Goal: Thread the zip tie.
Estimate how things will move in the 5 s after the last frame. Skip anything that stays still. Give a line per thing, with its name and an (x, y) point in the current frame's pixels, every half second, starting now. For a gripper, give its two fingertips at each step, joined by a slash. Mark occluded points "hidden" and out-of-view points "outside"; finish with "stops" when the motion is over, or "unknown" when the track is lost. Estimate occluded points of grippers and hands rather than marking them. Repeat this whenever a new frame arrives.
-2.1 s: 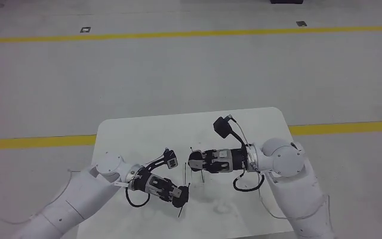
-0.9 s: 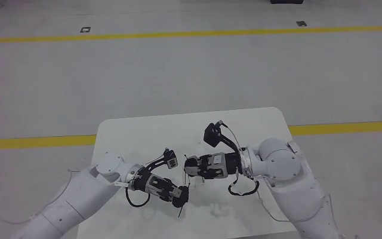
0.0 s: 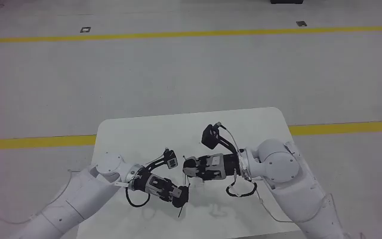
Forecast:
black zip tie: (184, 200) (185, 201) (186, 201) (186, 201) (186, 200) (186, 200) (187, 200) (189, 196) (192, 192) stops
black zip tie: (186, 170) (187, 171) (190, 171) (192, 171) (193, 171) (193, 170) (192, 170) (196, 163) (200, 158) stops
robot's left gripper: (188, 198)/(188, 198) (189, 199)/(189, 198) (190, 198)/(190, 198) (190, 197)/(190, 197) (190, 196)/(190, 195) (191, 197)/(191, 197) (190, 197)/(190, 197) (194, 193)/(194, 193) (195, 189)/(195, 189) stops
robot's right gripper: (182, 171)/(182, 171) (183, 171)/(184, 171) (186, 172)/(186, 171) (188, 172)/(188, 172) (189, 172)/(190, 172) (188, 170)/(188, 170) (188, 170)/(188, 170) (191, 163)/(191, 163) (196, 156)/(197, 156) stops

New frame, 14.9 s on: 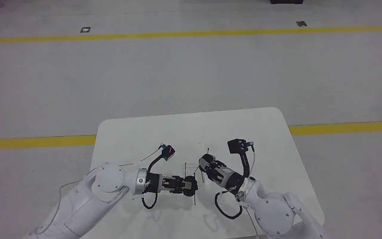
robot's right gripper: (199, 160)/(200, 160) (198, 161)/(198, 161) (199, 161)/(200, 161) (201, 162)/(202, 162) (202, 162)/(202, 162) (201, 163)/(201, 163) (199, 164)/(199, 164) (198, 165)/(198, 165) (198, 166)/(199, 166) (195, 166)/(205, 165) (200, 168)/(223, 163)

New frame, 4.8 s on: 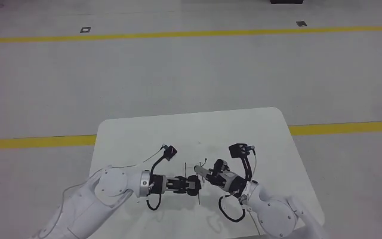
black zip tie: (198, 188) (199, 186) (199, 185) (198, 179) (197, 173) (197, 172) (193, 171) (191, 175) (193, 177) stops
black zip tie: (199, 169) (199, 166) (199, 164) (195, 158) (191, 151) (191, 149) (187, 149) (186, 153) (188, 155) stops
robot's left gripper: (201, 185)/(201, 185) (202, 181)/(202, 181) (202, 180)/(202, 180) (198, 170)/(198, 169) (198, 166)/(198, 166) (199, 166)/(199, 166) (195, 167)/(195, 166) (194, 172)/(194, 171) (196, 173)/(196, 173) stops
robot's right gripper: (194, 168)/(216, 166) (209, 168)/(230, 160) (209, 168)/(230, 160) (209, 168)/(230, 160) (198, 170)/(218, 149) (198, 169)/(219, 148) (197, 172)/(218, 145) (197, 180)/(217, 148) (196, 180)/(216, 147) (195, 178)/(213, 145) (195, 175)/(214, 143)

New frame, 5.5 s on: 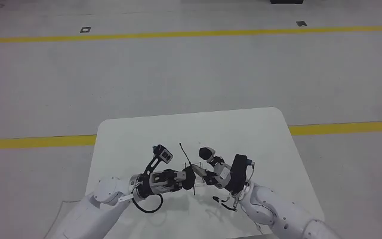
robot's right gripper: (191, 167)/(202, 147) (189, 170)/(198, 152) (188, 170)/(196, 154) (189, 168)/(195, 155) (188, 167)/(194, 156) (187, 167)/(192, 155) (188, 164)/(191, 157) (186, 165)/(190, 158) (188, 163)/(191, 156) (187, 163)/(188, 159) (187, 162)/(187, 162)

